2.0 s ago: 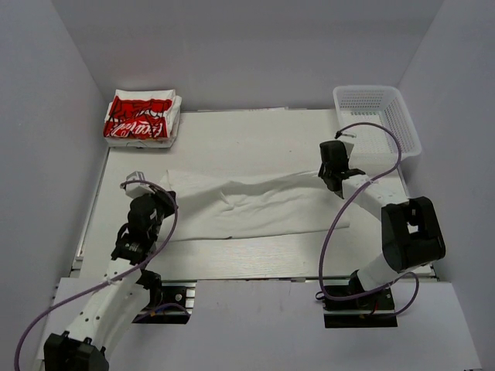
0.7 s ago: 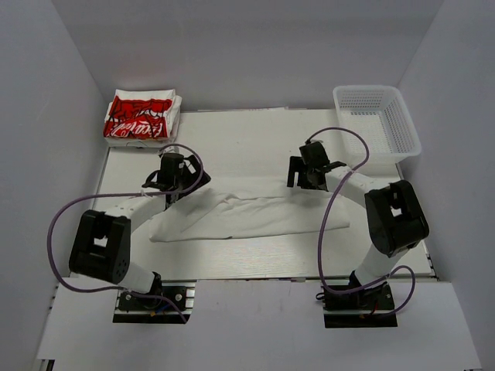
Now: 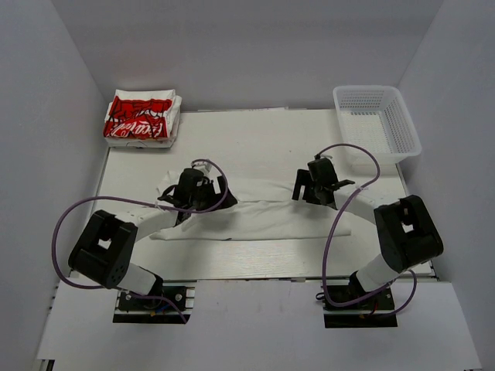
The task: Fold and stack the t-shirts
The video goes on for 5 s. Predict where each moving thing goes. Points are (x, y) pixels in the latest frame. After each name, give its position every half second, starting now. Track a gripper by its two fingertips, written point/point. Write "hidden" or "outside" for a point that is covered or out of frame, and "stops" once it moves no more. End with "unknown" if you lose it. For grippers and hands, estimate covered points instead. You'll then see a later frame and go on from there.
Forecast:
white t-shirt with black print: (250, 210) (250, 211) (251, 212) (251, 213) (251, 213) (252, 217) (254, 223) (253, 216) (259, 193) (261, 185) (261, 185)
robot's left gripper: (217, 205)/(237, 201) (227, 223)/(248, 225) (199, 189)/(223, 184) (202, 188)/(226, 184) (211, 192)/(234, 190) (234, 216)/(254, 217) (222, 211)/(244, 211) (199, 215)/(222, 208) (212, 157)/(232, 151) (258, 127)/(275, 124) (255, 129)/(273, 125)
robot's right gripper: (295, 195)/(317, 199) (297, 199)/(319, 203) (297, 199)/(319, 204) (299, 202)/(320, 207) (298, 202)/(320, 207) (299, 204)/(320, 209) (302, 208)/(324, 213) (310, 204)/(332, 209) (301, 210)/(323, 215) (253, 262)/(268, 251) (248, 256)/(260, 240)

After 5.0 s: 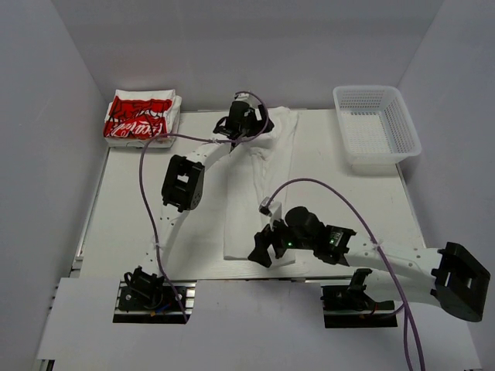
white t-shirt with black print: (261, 185) (261, 185) (261, 185) (261, 187) (261, 191) (263, 185) (263, 171) (263, 163) stops
robot's left gripper: (255, 129)/(273, 125) (219, 142)/(242, 139) (213, 245)/(234, 239) (222, 254)/(232, 253) (226, 260)/(226, 260) (227, 248)/(227, 248) (237, 194)/(237, 194) (237, 165)/(237, 165) (229, 152)/(247, 150) (217, 167)/(240, 165) (228, 188)/(250, 186)
robot's right gripper: (248, 256)/(260, 240) (271, 241)/(291, 238) (282, 257)/(301, 259) (287, 260)/(293, 261) (283, 272)/(283, 272) (280, 251)/(280, 251) (288, 208)/(288, 208) (290, 176)/(290, 176) (285, 162)/(294, 162) (273, 176)/(295, 176) (258, 184)/(275, 183)

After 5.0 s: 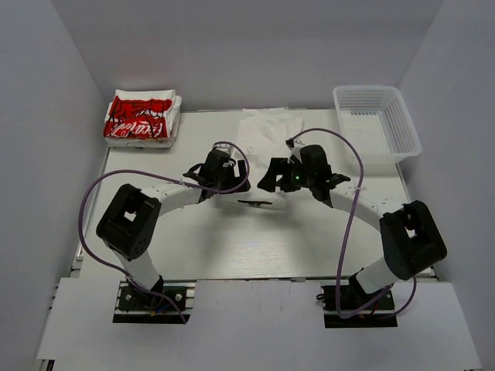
white t-shirt with black print: (263, 159) (265, 158) (265, 159) (266, 159) (265, 159) (260, 169) (258, 170) (258, 174) (261, 175) (262, 168) (261, 162)
robot's left gripper: (228, 188)/(250, 186) (227, 194)/(249, 191) (216, 190)/(239, 187) (210, 203)/(232, 199) (224, 199)/(231, 198) (227, 211)/(227, 211) (227, 214)/(227, 214) (225, 218)/(225, 218) (225, 212)/(225, 212) (231, 164)/(231, 164) (233, 137)/(233, 137)
robot's right gripper: (258, 185)/(275, 183) (259, 202)/(273, 204) (273, 197)/(291, 195) (284, 210)/(304, 210) (283, 209)/(290, 208) (290, 213)/(290, 213) (282, 217)/(294, 217) (287, 220)/(287, 220) (287, 224)/(287, 224) (293, 182)/(293, 182) (295, 153)/(295, 153)

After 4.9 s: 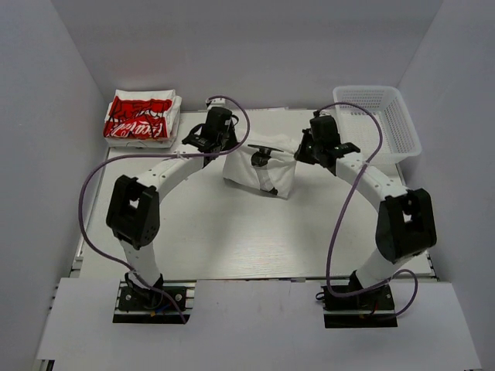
white t-shirt with black print: (261, 163) (260, 155) (259, 151) (255, 166) (251, 198) (251, 206) (251, 206) (251, 206) (252, 199) (252, 191) (251, 189)
robot's left gripper: (234, 139)/(234, 139) (227, 125)/(241, 122) (237, 131)/(255, 130) (235, 171)/(252, 168) (224, 197)/(244, 196) (208, 187)/(230, 180) (215, 184)/(222, 182) (222, 179)/(222, 179) (222, 164)/(222, 164) (225, 161)/(226, 161) (207, 160)/(229, 156)
robot's right gripper: (296, 155)/(296, 155) (292, 138)/(293, 138) (279, 133)/(298, 137) (262, 173)/(279, 176) (262, 222)/(282, 222) (270, 183)/(293, 185) (274, 181)/(290, 183) (279, 178)/(279, 178) (285, 171)/(285, 171) (284, 168)/(288, 169) (278, 159)/(299, 161)

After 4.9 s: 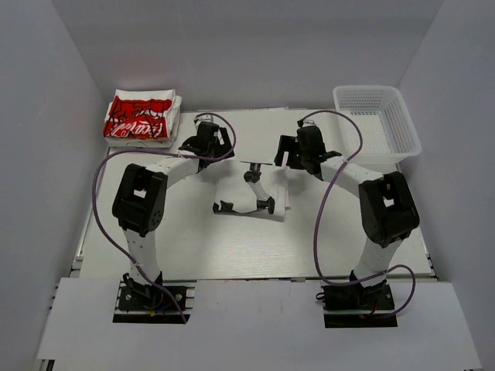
white t-shirt with black print: (251, 189) (251, 189) (252, 189) (244, 186) (224, 168) (189, 124) (176, 101) (163, 97) (147, 97) (145, 101) (144, 103)
robot's left gripper: (209, 158)/(230, 152) (211, 181)/(232, 181) (220, 182)/(237, 185) (228, 183)/(228, 183) (206, 152)/(206, 152) (180, 113)/(180, 113) (167, 90)/(167, 90) (151, 80)/(151, 81) (124, 83)/(125, 83) (119, 104)/(120, 104) (103, 95)/(127, 97)
robot's right gripper: (276, 160)/(296, 162) (285, 171)/(306, 173) (293, 183)/(314, 185) (311, 186)/(335, 191) (319, 188)/(343, 194) (319, 196)/(343, 201) (319, 200)/(343, 204) (318, 201)/(341, 205) (316, 200)/(339, 204) (312, 196)/(335, 199) (310, 197)/(333, 200)

